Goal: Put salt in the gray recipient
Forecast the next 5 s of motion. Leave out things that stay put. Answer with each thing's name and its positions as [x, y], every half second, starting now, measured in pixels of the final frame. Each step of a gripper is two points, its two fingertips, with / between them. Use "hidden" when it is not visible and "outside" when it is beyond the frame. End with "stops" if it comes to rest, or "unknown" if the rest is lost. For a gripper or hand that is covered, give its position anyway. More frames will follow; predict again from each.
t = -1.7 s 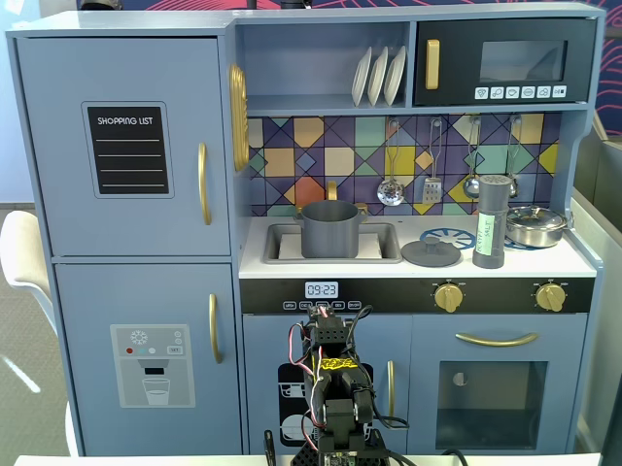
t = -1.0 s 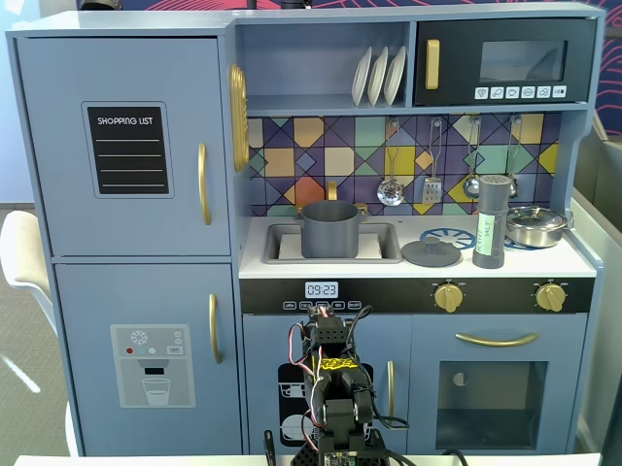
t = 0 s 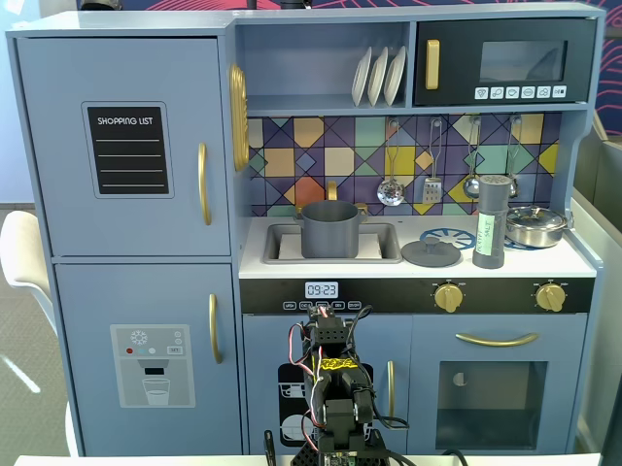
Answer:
gray salt shaker with green label: [491, 221] [491, 221] [491, 221] [491, 221] [491, 221] [492, 221] [476, 197] [429, 164] [323, 161] [305, 157] [310, 164]
black robot gripper: [335, 348]/[328, 348] [369, 337]/[362, 334] [423, 298]/[414, 294] [468, 245]/[448, 242] [498, 227]/[467, 223] [518, 223]/[480, 219] [502, 197]/[465, 191] [443, 169]/[422, 155] [319, 176]/[331, 145] [294, 169]/[318, 142] [298, 173]/[324, 151]

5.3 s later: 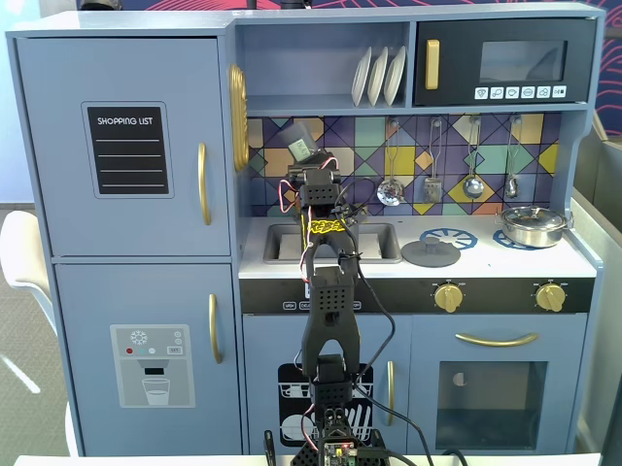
gray salt shaker with green label: [313, 166] [310, 166] [300, 150] [368, 164] [457, 186] [492, 201] [492, 211] [492, 219] stops
black robot gripper: [299, 175]/[326, 153] [297, 175]/[323, 154] [287, 162]/[312, 134] [369, 171]/[371, 151] [475, 187]/[449, 178] [516, 198]/[480, 194] [515, 206]/[480, 203] [514, 213]/[480, 210] [516, 220]/[481, 216] [510, 244]/[470, 238] [431, 289]/[405, 286]

